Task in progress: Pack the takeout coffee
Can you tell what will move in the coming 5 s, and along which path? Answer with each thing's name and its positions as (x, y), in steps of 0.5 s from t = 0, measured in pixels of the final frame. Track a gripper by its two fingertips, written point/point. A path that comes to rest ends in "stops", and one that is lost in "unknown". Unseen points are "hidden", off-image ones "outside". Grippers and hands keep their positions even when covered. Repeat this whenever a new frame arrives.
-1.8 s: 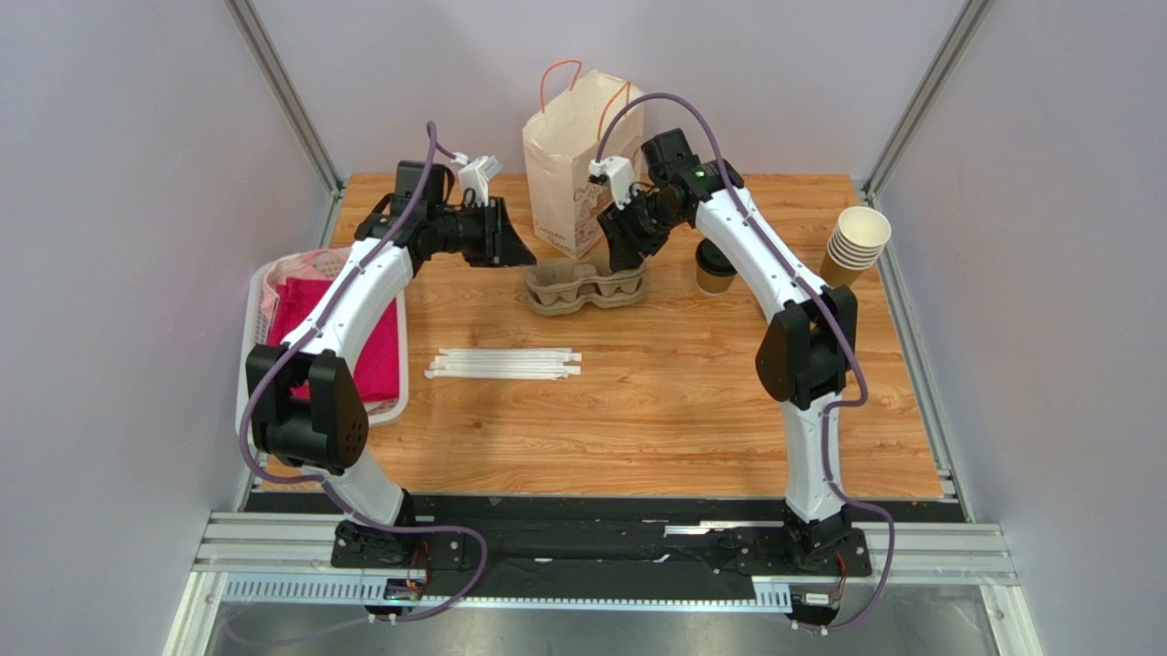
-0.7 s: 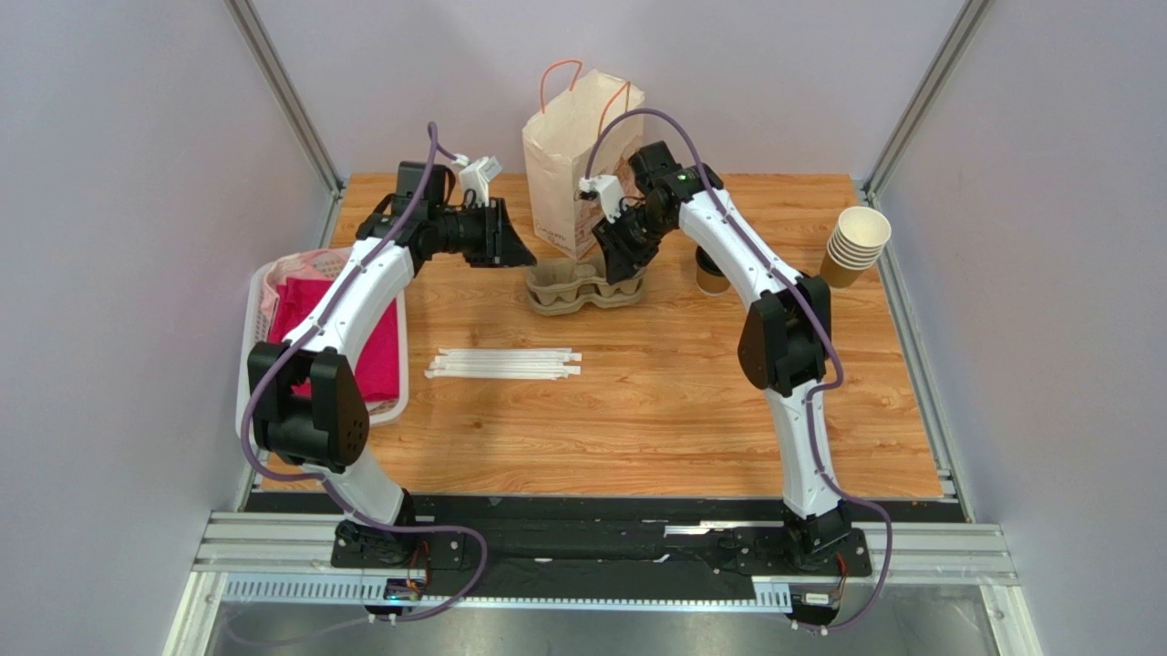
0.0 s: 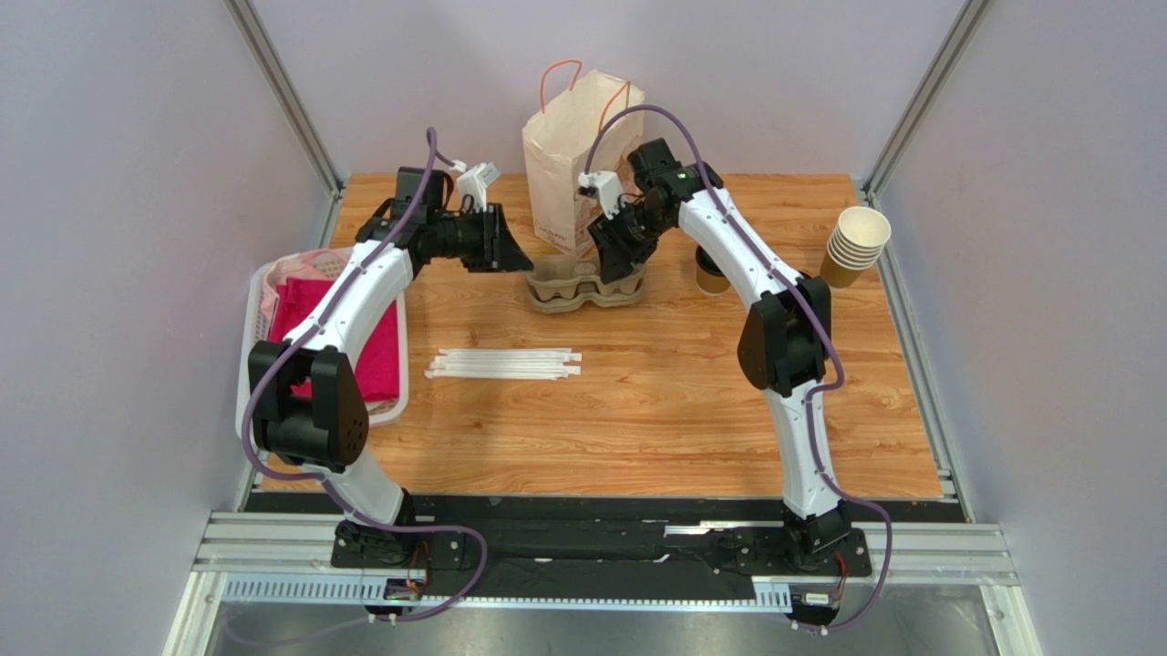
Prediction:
robot's left gripper: (526, 266)/(532, 266) (519, 263)/(525, 263) (517, 262)/(522, 261) (514, 261)/(520, 260) (519, 256)/(528, 252) (555, 265)/(569, 258) (572, 253)/(583, 246) (562, 266)/(572, 260) stops
robot's right gripper: (605, 281)/(617, 268) (604, 279)/(612, 271) (604, 280)/(605, 278) (601, 271)/(603, 269) (601, 243)/(602, 242) (602, 254)/(604, 253) stops

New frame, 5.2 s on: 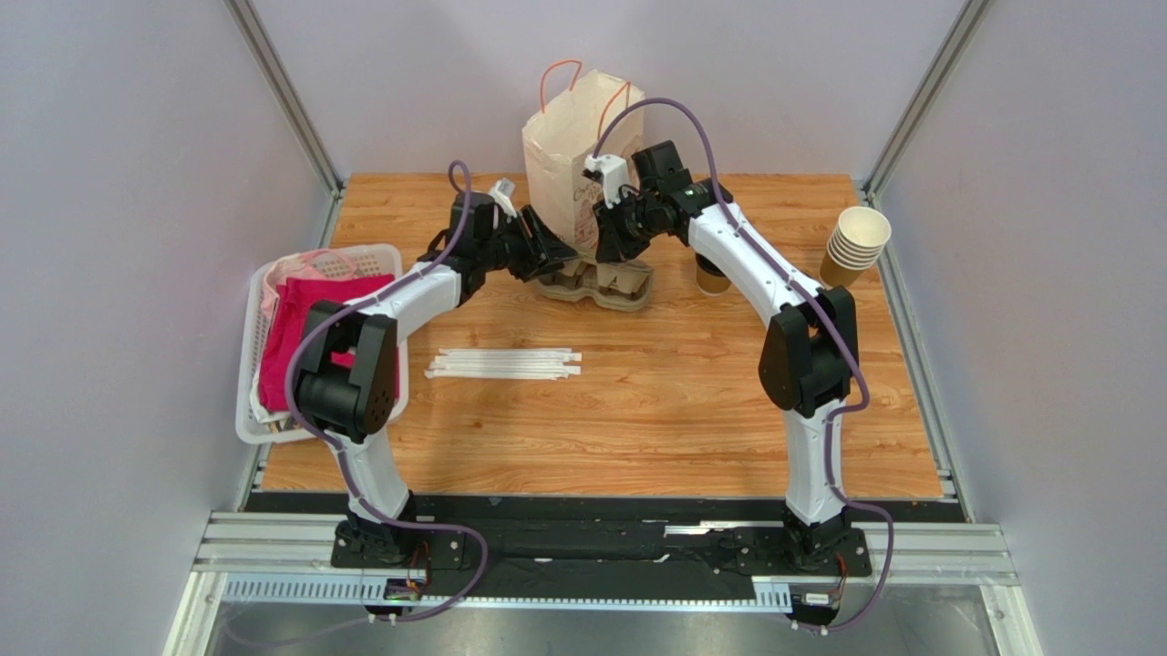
brown pulp cup carrier: (596, 272) (596, 272) (596, 272) (596, 272) (599, 270) (600, 268) (600, 264) (600, 262) (600, 248) (606, 228) (646, 280)
robot's left gripper: (563, 263)/(576, 253) (552, 276)/(566, 265) (563, 269)/(577, 258) (561, 259)/(575, 248) (558, 264)/(571, 254) (553, 268)/(567, 260) (543, 278)/(560, 269) (545, 279)/(563, 272) (547, 275)/(565, 270) (548, 273)/(566, 268) (546, 283)/(563, 277)
robot's right gripper: (599, 258)/(600, 258) (598, 259)/(600, 258) (598, 259)/(600, 258) (598, 259)/(600, 258) (599, 259)/(600, 258) (598, 257)/(599, 256) (600, 252)/(601, 251) (604, 243)/(605, 243) (609, 224)/(609, 223) (615, 209)/(615, 209) (649, 231)/(649, 231)

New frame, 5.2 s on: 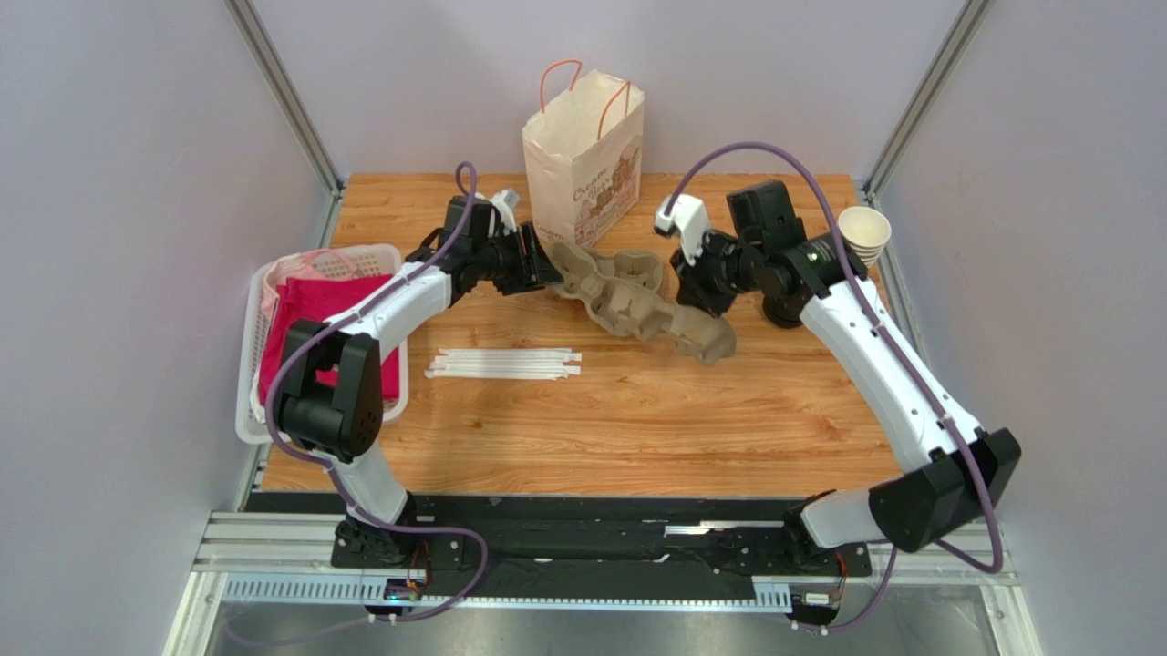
brown pulp cup carrier: (671, 321) (711, 397) (686, 437) stops
brown pulp cup carrier: (598, 290) (598, 292) (596, 295) (596, 295) (596, 295) (597, 293) (597, 288) (592, 267) (604, 270) stops
robot's left gripper: (545, 284)/(562, 279) (545, 287)/(563, 281) (546, 288)/(563, 282) (546, 288)/(563, 282) (544, 288)/(561, 282) (544, 290)/(561, 283) (535, 285)/(551, 278) (481, 253)/(497, 249) (475, 270)/(491, 266) (473, 275)/(489, 269) (463, 278)/(482, 272)
robot's right gripper: (680, 298)/(680, 298) (722, 397)/(722, 397) (685, 426)/(694, 396) (621, 339)/(640, 313) (594, 339)/(612, 317) (590, 342)/(607, 320) (607, 332)/(607, 331) (625, 288)/(625, 287) (634, 270)/(634, 270) (635, 285)/(635, 261) (638, 297)/(648, 257)

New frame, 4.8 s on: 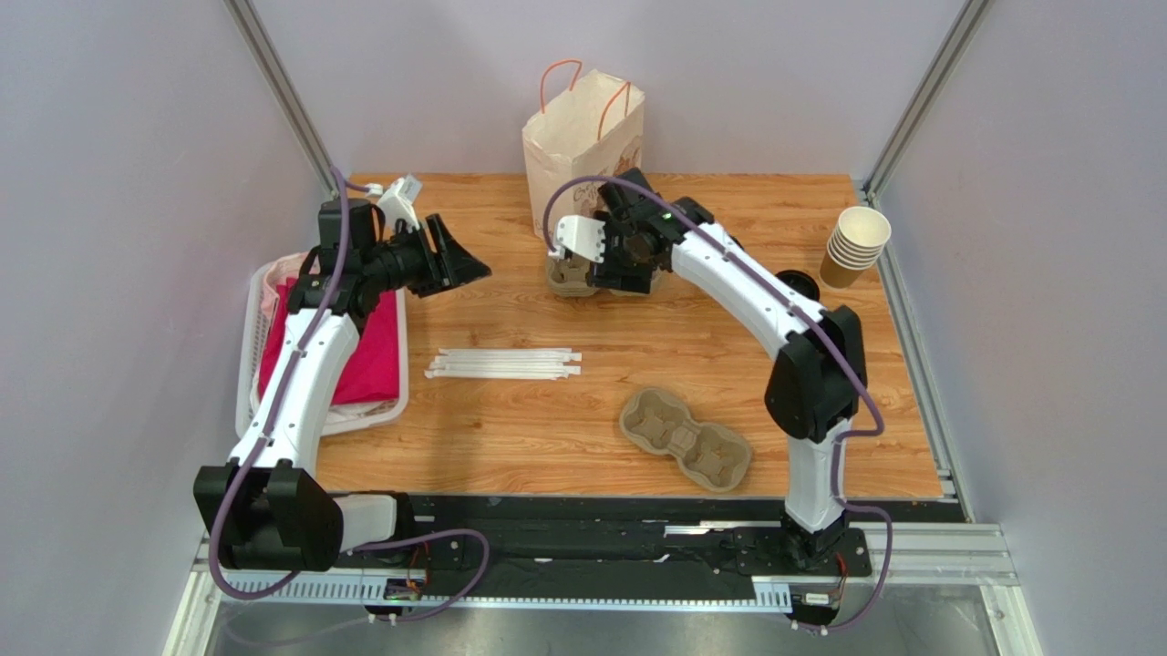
brown pulp cup carrier: (686, 437) (686, 437) (687, 436) (702, 424) (737, 395) (738, 395) (738, 395) (733, 397) (683, 371) (560, 406) (507, 428)
robot's left gripper: (471, 275)/(488, 269) (454, 284)/(478, 283) (455, 301)/(481, 308) (449, 268)/(473, 279) (508, 127)/(533, 152) (566, 134)/(585, 162) (574, 148)/(587, 167) (574, 149)/(587, 169) (565, 136)/(588, 166) (544, 104)/(576, 136) (532, 110)/(565, 139)
robot's right gripper: (631, 282)/(635, 245) (701, 420)/(711, 387) (712, 447)/(721, 420) (733, 414)/(734, 414) (765, 398)/(768, 396) (750, 364)/(782, 346) (753, 383)/(782, 365) (760, 402)/(767, 396) (712, 372)/(713, 371) (573, 396)/(573, 394) (537, 419)/(535, 380)

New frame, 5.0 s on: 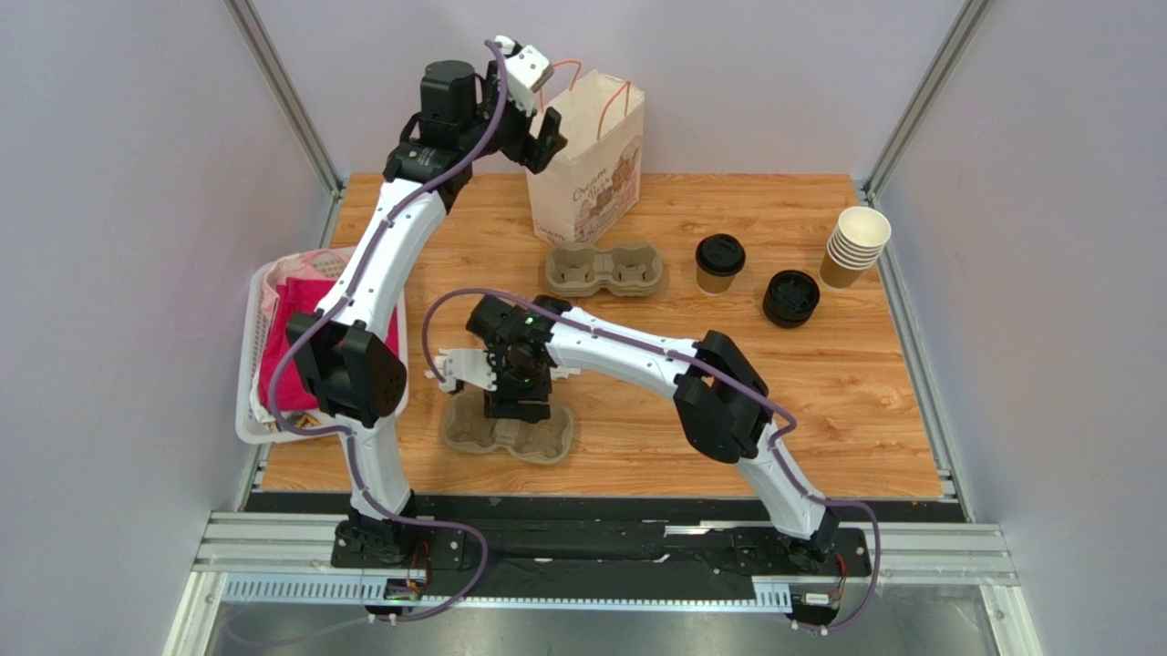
paper bag with orange handles: (583, 160) (583, 160) (583, 157) (576, 116) (586, 136) (626, 291) (637, 334) (643, 344) stops
robot's left gripper: (532, 111)/(565, 139) (561, 109)/(588, 139) (579, 154)/(590, 167) (576, 117)/(576, 117) (566, 140)/(566, 140) (620, 332)/(620, 332) (637, 349)/(637, 349) (639, 358)/(639, 358) stops
robot's right gripper: (535, 418)/(533, 385) (639, 340)/(658, 289) (727, 315)/(767, 278) (744, 294)/(790, 262) (808, 207)/(882, 183) (775, 236)/(838, 210) (719, 286)/(766, 261) (685, 283)/(712, 263) (688, 291)/(709, 276) (694, 256)/(723, 231) (706, 298)/(713, 291)

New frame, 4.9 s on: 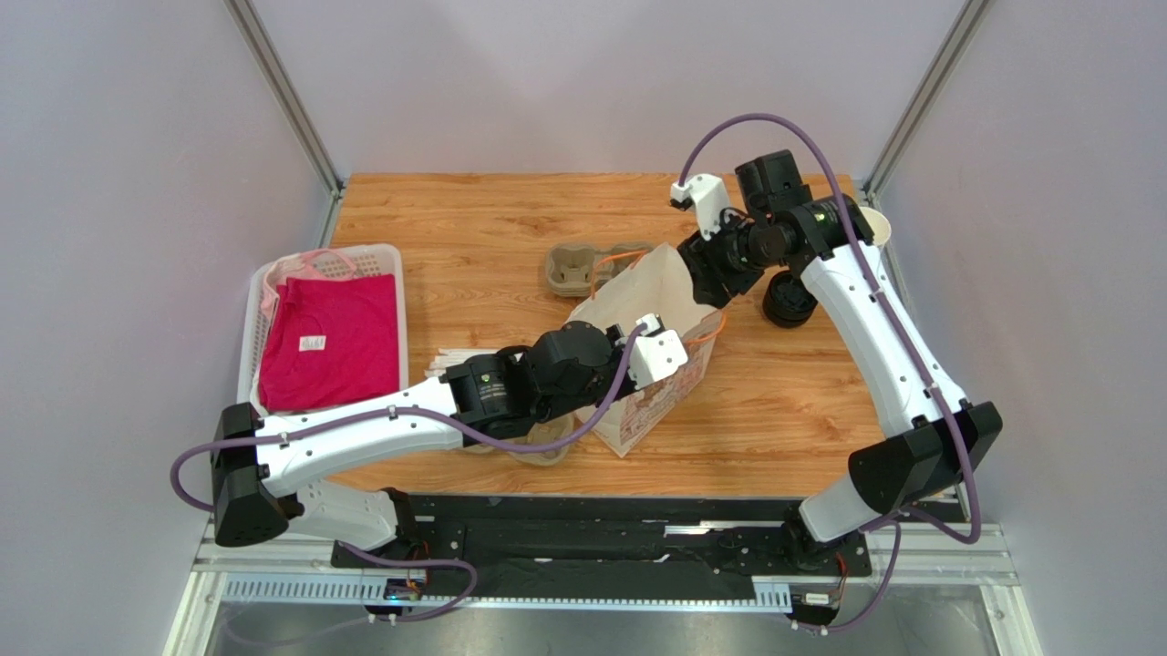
paper bag with orange handles: (645, 346) (651, 337) (664, 350) (664, 356) (662, 359) (660, 359) (667, 354) (670, 350) (669, 352) (660, 367) (635, 376)
robot's left gripper: (641, 360)/(641, 360) (623, 312)/(648, 357) (463, 277)/(510, 296) (440, 399)/(472, 394) (494, 356)/(520, 375) (543, 406)/(520, 435) (566, 438)/(537, 449) (582, 431)/(553, 439) (566, 427)/(564, 427) (539, 390)/(539, 390) (487, 351)/(487, 351)
robot's right gripper: (698, 298)/(717, 280) (711, 294)/(711, 294) (713, 290)/(713, 290) (713, 296)/(713, 296) (710, 297)/(710, 297) (713, 299)/(713, 299) (726, 291)/(726, 291) (728, 293)/(728, 293) (727, 293)/(727, 293) (712, 298)/(712, 298) (673, 307)/(682, 289)

